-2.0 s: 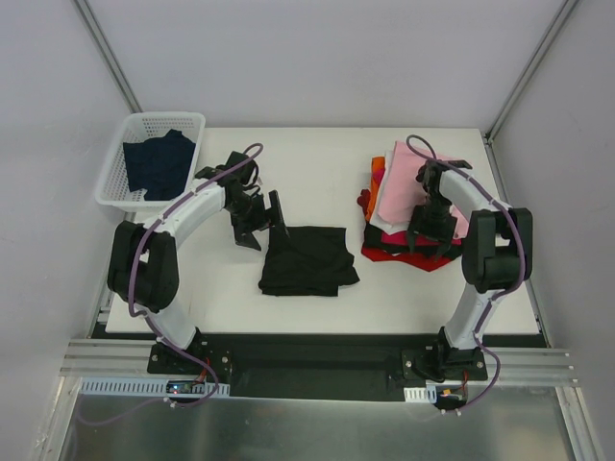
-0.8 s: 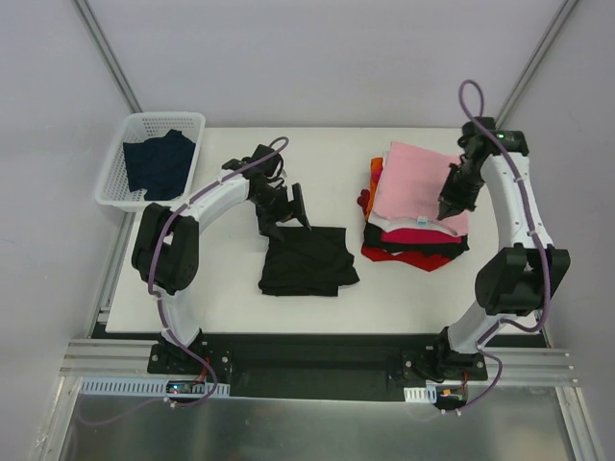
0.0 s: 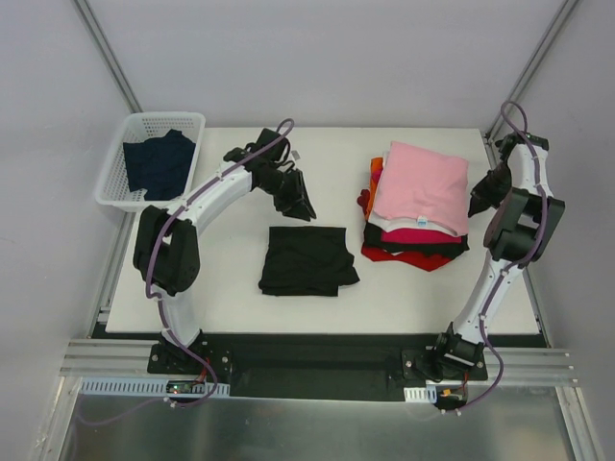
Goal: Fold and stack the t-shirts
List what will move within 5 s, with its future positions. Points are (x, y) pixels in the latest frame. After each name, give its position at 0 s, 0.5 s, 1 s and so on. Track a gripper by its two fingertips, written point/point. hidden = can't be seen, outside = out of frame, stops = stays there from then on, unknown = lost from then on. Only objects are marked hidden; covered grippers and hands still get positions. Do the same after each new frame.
black folded t-shirt: (307, 261) (307, 261) (307, 261) (307, 261) (307, 261) (307, 261) (306, 263) (304, 267) (302, 271) (298, 271) (292, 267)
robot's left gripper: (311, 218)/(316, 216) (304, 236)/(310, 234) (306, 238)/(312, 235) (290, 238)/(319, 225) (257, 246)/(285, 230) (257, 263)/(284, 246) (299, 228)/(300, 228) (311, 266)/(312, 265) (303, 279)/(304, 279) (299, 280)/(300, 280) (290, 276)/(291, 276)
robot's right gripper: (471, 216)/(471, 216) (451, 189)/(451, 189) (442, 178)/(442, 178) (469, 194)/(495, 216) (416, 209)/(444, 226) (372, 251)/(403, 258) (369, 266)/(397, 268) (363, 268)/(391, 269) (363, 275)/(394, 275) stops

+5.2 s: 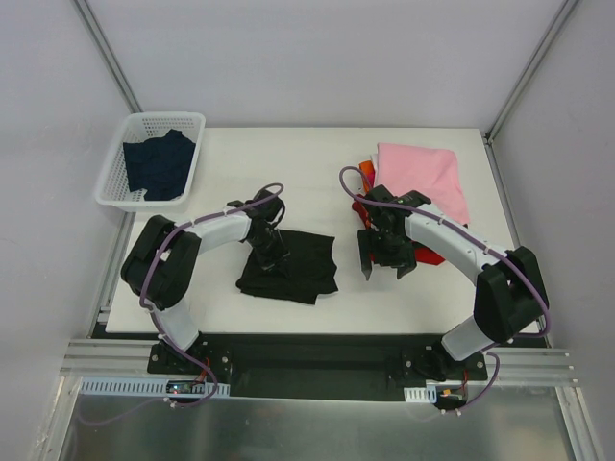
black folded t-shirt: (289, 266) (278, 266) (281, 256) stops
robot's left gripper: (286, 274)/(287, 274) (275, 274)/(275, 274) (281, 256)/(293, 250) (270, 237)/(301, 222) (233, 255)/(263, 241) (245, 259)/(273, 248) (243, 261)/(271, 251) (242, 259)/(270, 247) (240, 281)/(267, 267) (243, 278)/(270, 263) (237, 258)/(266, 243)
robot's right gripper: (369, 278)/(397, 276) (368, 278)/(398, 277) (368, 282)/(400, 280) (350, 279)/(380, 279) (317, 258)/(344, 263) (310, 263)/(337, 267) (300, 260)/(325, 266) (298, 259)/(323, 266) (303, 260)/(328, 264) stops

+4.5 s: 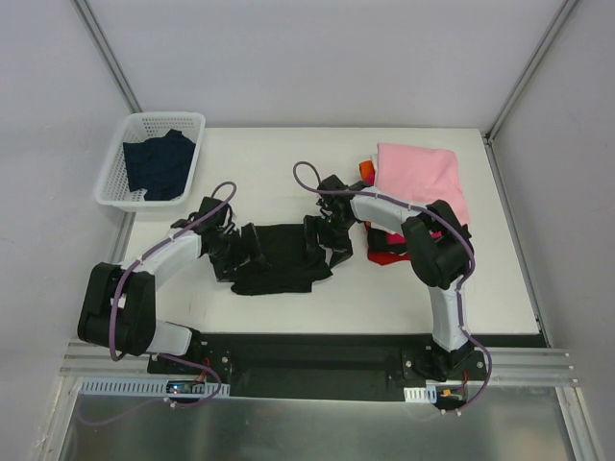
black folded t-shirt: (281, 259) (281, 259) (281, 259) (281, 259) (281, 259) (280, 260) (273, 265) (275, 261) (295, 234) (324, 211) (364, 198)
robot's left gripper: (243, 278)/(270, 263) (237, 258)/(266, 244) (211, 269)/(238, 253) (225, 264)/(249, 247) (246, 263)/(270, 248) (247, 265)/(268, 252) (251, 265)/(262, 258) (258, 261)/(260, 260) (278, 230)/(280, 230) (309, 208)/(311, 207) (345, 195)/(347, 195)
robot's right gripper: (305, 263)/(330, 267) (305, 262)/(330, 266) (309, 264)/(335, 267) (310, 264)/(336, 266) (305, 260)/(331, 264) (295, 260)/(318, 265) (293, 272)/(301, 274) (299, 270)/(300, 270) (321, 234)/(322, 234) (351, 214)/(352, 214) (393, 199)/(394, 200)

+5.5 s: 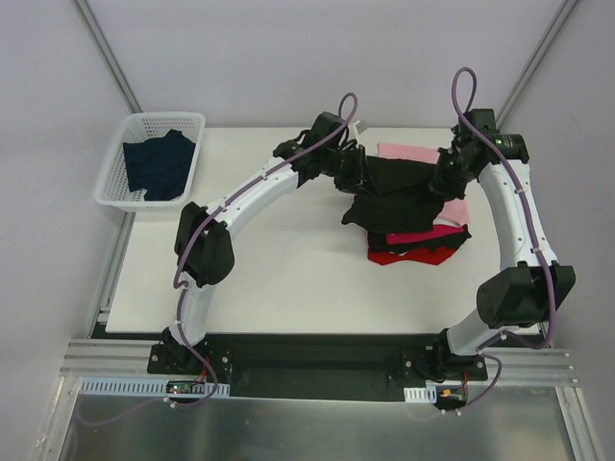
black folded t-shirt: (396, 195) (415, 187) (416, 190) (415, 191) (416, 191) (416, 191) (416, 191) (416, 191) (416, 190) (416, 182) (416, 181)
robot's left gripper: (374, 192)/(376, 191) (390, 184)/(392, 183) (390, 188)/(393, 187) (388, 191)/(395, 190) (372, 195)/(398, 192) (360, 194)/(386, 190) (354, 178)/(381, 172) (322, 205)/(351, 201) (312, 220)/(342, 217) (308, 225)/(337, 223) (308, 224)/(337, 222)
robot's right gripper: (426, 199)/(427, 199) (447, 193)/(449, 194) (446, 191)/(447, 192) (440, 191)/(447, 195) (444, 187)/(471, 203) (458, 170)/(488, 188) (446, 164)/(465, 179) (429, 159)/(429, 159) (414, 161)/(414, 161) (412, 157)/(412, 157) (410, 154)/(414, 158)

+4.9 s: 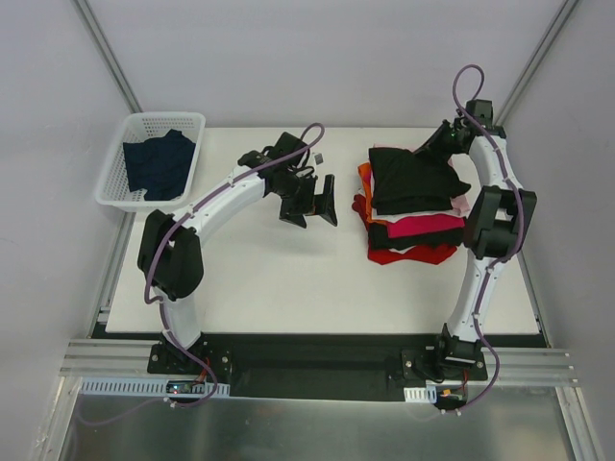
black folded t-shirt: (416, 181) (417, 184) (417, 184) (417, 184) (417, 184) (417, 184) (417, 184) (417, 184) (423, 183) (431, 182) (450, 182)
stack of colourful folded t-shirts: (413, 204) (413, 204) (413, 204) (413, 204) (413, 204) (413, 204) (413, 204) (414, 203) (419, 202) (426, 201) (443, 202)
robot's left gripper: (307, 225)/(337, 222) (307, 223)/(337, 220) (301, 219)/(332, 211) (284, 223)/(308, 214) (259, 271)/(279, 260) (255, 285)/(272, 274) (252, 287)/(270, 277) (249, 291)/(269, 280) stops
robot's right gripper: (412, 156)/(412, 157) (412, 142)/(423, 155) (419, 140)/(428, 151) (366, 220)/(366, 220) (376, 276)/(376, 276) (327, 262)/(327, 262) (349, 257)/(349, 257) (362, 247)/(362, 247) (366, 244)/(366, 244) (370, 242)/(370, 242) (388, 241)/(388, 241)

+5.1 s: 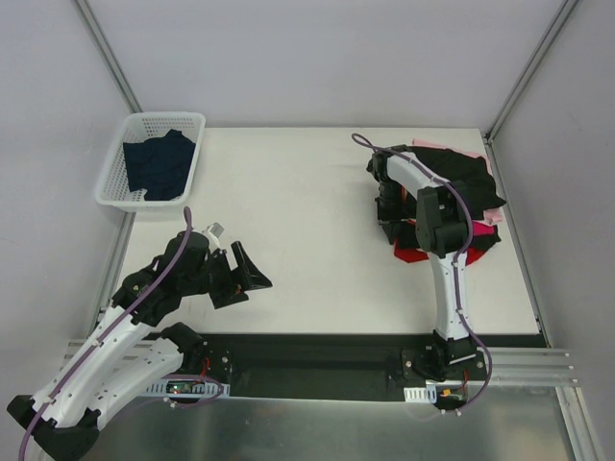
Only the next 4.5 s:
black folded t-shirt: (453, 182) (465, 185) (475, 187) (481, 187) stops
stack of colourful folded t-shirts: (446, 202) (458, 205) (467, 206) (473, 206) stops
robot's left gripper: (248, 294)/(270, 281) (249, 294)/(271, 282) (248, 294)/(271, 282) (249, 295)/(272, 282) (248, 295)/(271, 282) (248, 296)/(272, 282) (246, 296)/(273, 282) (224, 278)/(258, 267) (201, 262)/(238, 247) (183, 253)/(222, 238)
robot's right gripper: (394, 242)/(394, 242) (410, 248)/(410, 248) (414, 241)/(414, 241) (418, 246)/(418, 246) (421, 250)/(421, 250) (415, 246)/(417, 247) (370, 223)/(375, 223) (355, 243)/(392, 236) (388, 270)/(428, 269) (367, 263)/(405, 254)

